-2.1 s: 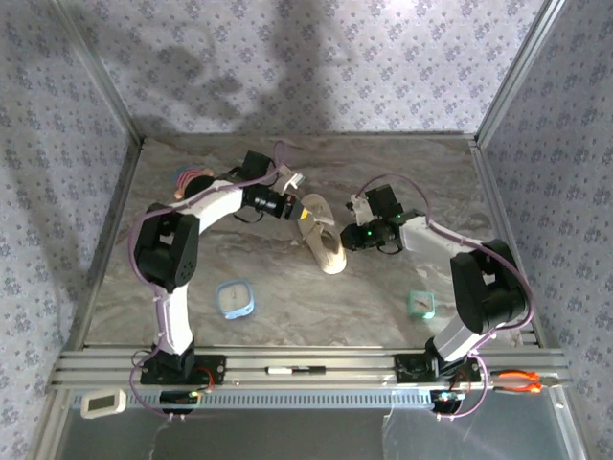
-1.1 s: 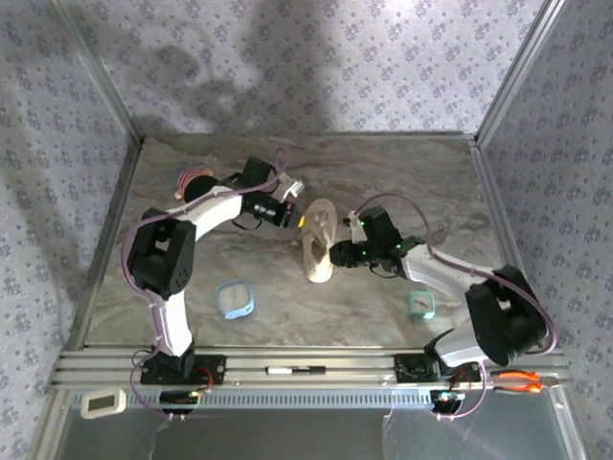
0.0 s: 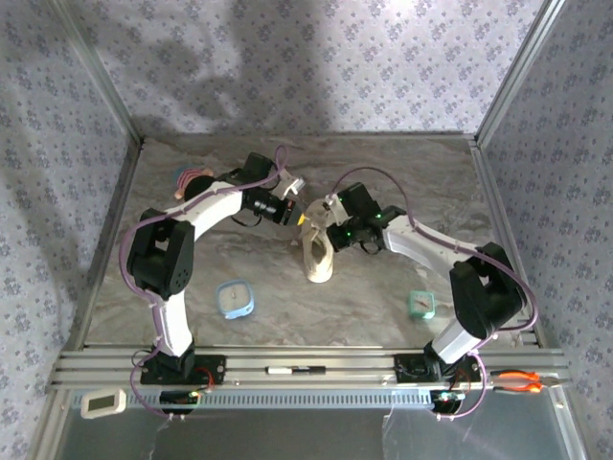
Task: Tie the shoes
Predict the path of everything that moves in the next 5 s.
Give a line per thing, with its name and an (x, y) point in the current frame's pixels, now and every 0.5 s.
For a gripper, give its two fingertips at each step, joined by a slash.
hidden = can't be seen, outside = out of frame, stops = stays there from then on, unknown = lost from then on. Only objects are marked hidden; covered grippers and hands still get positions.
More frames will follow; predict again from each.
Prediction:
robot's left gripper: (301, 220)/(301, 220) (295, 233)/(295, 233) (285, 223)/(297, 226) (295, 219)/(306, 220) (304, 228)/(304, 228) (297, 226)/(297, 226) (294, 230)/(294, 230) (291, 235)/(291, 235) (291, 237)/(291, 237) (299, 231)/(299, 231) (297, 234)/(297, 234)
robot's right gripper: (331, 236)/(332, 236) (339, 235)/(339, 235) (338, 240)/(339, 240) (338, 241)/(338, 240) (338, 241)/(338, 241) (339, 236)/(339, 236) (345, 236)/(345, 236) (348, 239)/(348, 239) (345, 243)/(354, 241) (329, 211)/(345, 205) (318, 222)/(335, 217)

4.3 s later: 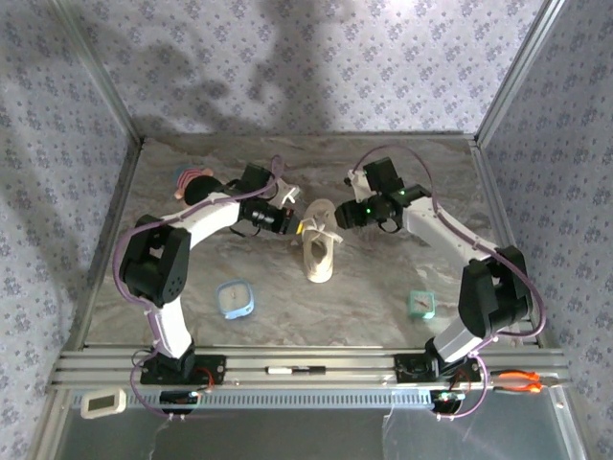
robot's right gripper: (339, 219)/(355, 214) (314, 222)/(330, 217) (341, 217)/(359, 214) (322, 209)/(339, 210) (309, 220)/(322, 223) (300, 215)/(306, 217) (314, 215)/(328, 213) (306, 222)/(320, 220) (311, 230)/(314, 229) (325, 242)/(328, 241) (342, 241)/(353, 239)

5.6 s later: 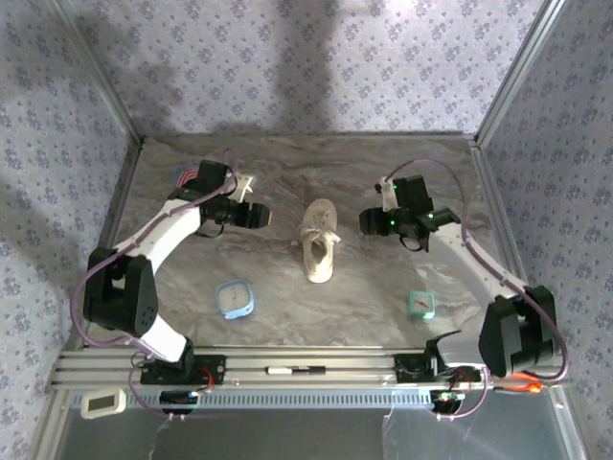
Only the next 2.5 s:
robot's left gripper: (250, 216)/(268, 219) (199, 204)/(232, 206) (171, 227)/(205, 223) (180, 226)/(212, 224) (178, 224)/(210, 222) unknown
robot's right gripper: (363, 221)/(380, 219) (402, 218)/(428, 221) (410, 232)/(444, 236) (405, 225)/(437, 225) (408, 220)/(440, 221) unknown

